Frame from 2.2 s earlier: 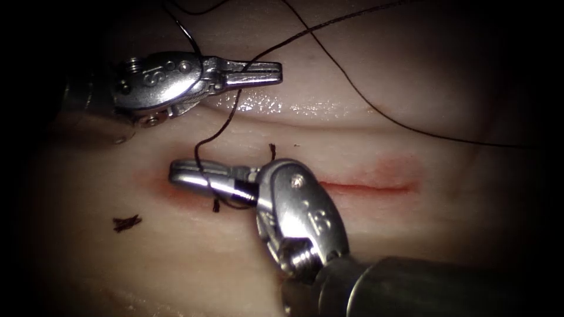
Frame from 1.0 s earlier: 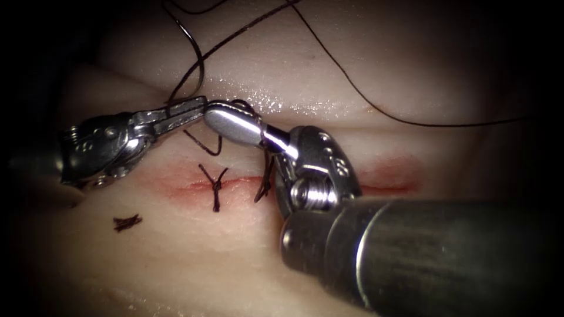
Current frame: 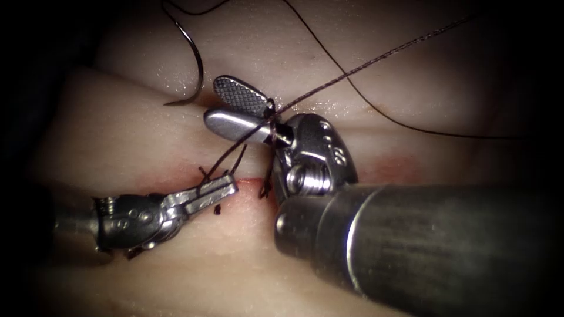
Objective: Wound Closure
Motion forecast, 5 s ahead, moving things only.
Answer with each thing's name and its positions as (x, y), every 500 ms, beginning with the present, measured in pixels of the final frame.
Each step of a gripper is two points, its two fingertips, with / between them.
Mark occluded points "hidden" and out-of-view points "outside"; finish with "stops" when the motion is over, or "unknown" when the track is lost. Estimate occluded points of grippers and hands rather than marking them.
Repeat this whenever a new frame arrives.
black suture thread: (333, 84) (339, 100) (348, 108) (353, 111) (358, 114) (361, 117) (361, 119) (355, 108) (324, 66) (305, 65) (310, 62)
left gripper: (231, 176)/(236, 189) (241, 209)/(244, 223) (274, 222)/(278, 236) (284, 212)/(286, 226) (293, 206)/(294, 220) (295, 217)/(297, 230) (290, 222)/(292, 234) (275, 202)/(277, 214) (235, 93)/(237, 105) (232, 1)/(235, 11) outside
right gripper: (204, 117)/(215, 81) (205, 166)/(219, 116) (216, 174)/(243, 134) (232, 168)/(263, 138) (245, 164)/(278, 142) (243, 163)/(272, 144) (236, 155)/(263, 139) (249, 148)/(253, 143) (252, 153)/(256, 147) (251, 158)/(256, 151) (251, 170)/(256, 164)

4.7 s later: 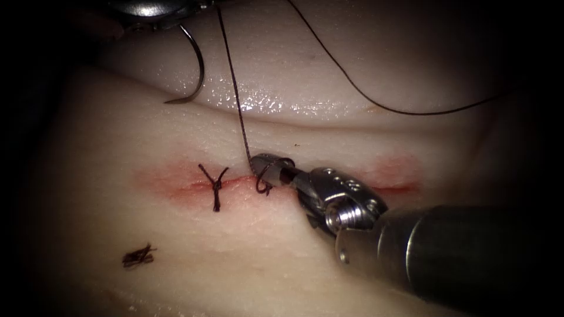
frayed suture tail: hidden hidden hidden hidden hidden hidden hidden hidden (271, 220) (261, 217) (251, 214)
right gripper: (250, 163)/(255, 157) (252, 175)/(256, 169) (253, 181)/(258, 174) (255, 179)/(261, 172) (258, 179)/(264, 173) (261, 182)/(268, 177) (263, 188)/(270, 184) (263, 207)/(271, 202) (262, 228)/(273, 220) (256, 258)/(278, 230) (250, 288)/(283, 240)

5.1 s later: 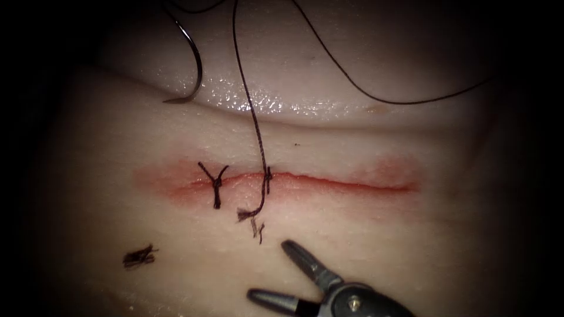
black suture thread: (308, 66) (311, 67) (318, 68) (323, 66) (323, 66) (323, 66) (326, 63) (382, 100) (392, 99) (386, 85) (383, 79)
right gripper: (248, 294)/(284, 242) (248, 210)/(284, 169) (235, 181)/(271, 147) (227, 172)/(263, 137) (213, 170)/(245, 133) (207, 166)/(237, 126) (215, 164)/(245, 122) (284, 241)/(312, 188) (290, 269)/(318, 215) (276, 281)/(306, 227) (279, 285)/(308, 230)

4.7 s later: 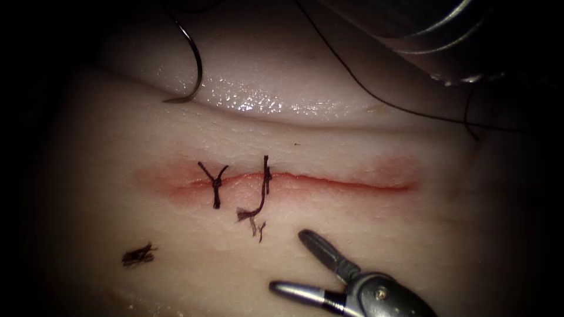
left gripper: outside outside (234, 169)/(241, 217) (240, 177)/(253, 229) (246, 186)/(268, 244) (249, 203)/(263, 241) (247, 207)/(254, 227) (252, 204)/(253, 212) (251, 200)/(252, 208) stops
right gripper: (271, 286)/(300, 232) (285, 284)/(313, 228) (299, 282)/(326, 224) (300, 275)/(328, 215) (299, 266)/(328, 205) (293, 266)/(323, 204) (290, 265)/(320, 204) (281, 255)/(309, 194) (262, 239)/(283, 178) (240, 226)/(253, 168) (223, 217)/(230, 163)

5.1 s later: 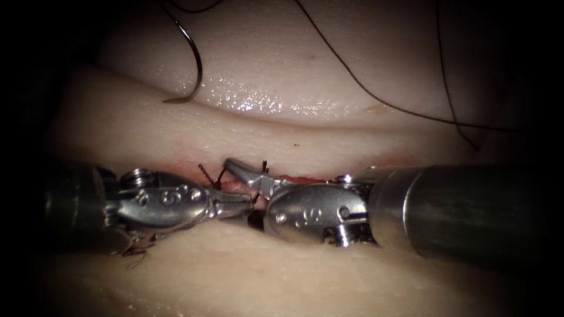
clump of black thread scraps: (136, 253) (137, 251) (135, 252) (133, 254) hidden hidden (116, 216) (116, 206) (117, 197) stops
frayed suture tail: (248, 204) (248, 206) (245, 208) (219, 210) (167, 203) (132, 202) (119, 214) (120, 204) (121, 194) stops
left gripper: (252, 199)/(253, 209) (252, 203)/(253, 211) (248, 206)/(248, 214) (220, 209)/(221, 217) (166, 202)/(167, 211) (128, 188)/(129, 212) (106, 174)/(108, 220) (95, 150)/(95, 190) (84, 127)/(83, 160) (102, 99)/(104, 139) (127, 71)/(133, 120)
right gripper: (220, 216)/(226, 162) (218, 211)/(221, 157) (215, 213)/(219, 160) (230, 216)/(237, 162) (269, 220)/(281, 164) (288, 229)/(301, 173) (283, 237)/(297, 183) (284, 241)/(298, 187) (285, 245)/(299, 191) (295, 248)/(311, 192) (306, 251)/(326, 193)

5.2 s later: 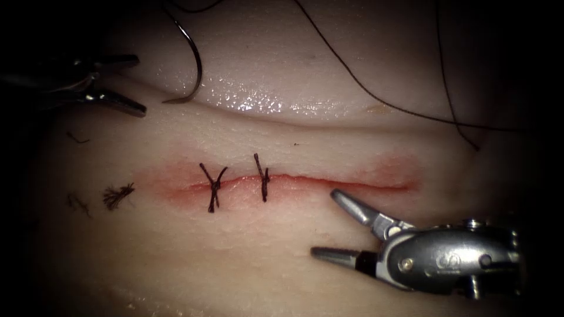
curved suture needle: (195, 63) (195, 63) (195, 63) (195, 63) (197, 64) (207, 67) (217, 70) (297, 101) (317, 121) (332, 136) (337, 141)
black suture thread: (383, 79) (383, 79) (383, 79) (383, 79) (384, 79) (388, 79) (392, 79) (398, 75) (398, 67) (400, 62) (402, 62)
left gripper: (137, 59)/(144, 112) (163, 46)/(185, 108) (179, 46)/(208, 109) (183, 65)/(205, 119) (187, 81)/(202, 125) (190, 91)/(199, 118) (193, 100)/(196, 112) (268, 145)/(273, 161) (286, 166)/(294, 183) (301, 180)/(309, 198) (306, 183)/(315, 202)
right gripper: (311, 252)/(332, 193) (368, 247)/(392, 184) (403, 245)/(427, 180) (402, 248)/(427, 182) (402, 249)/(428, 183) (406, 239)/(433, 175) (409, 229)/(438, 168) (401, 200)/(432, 157) (363, 150)/(408, 113) (332, 121)/(385, 86) (321, 121)/(373, 85)

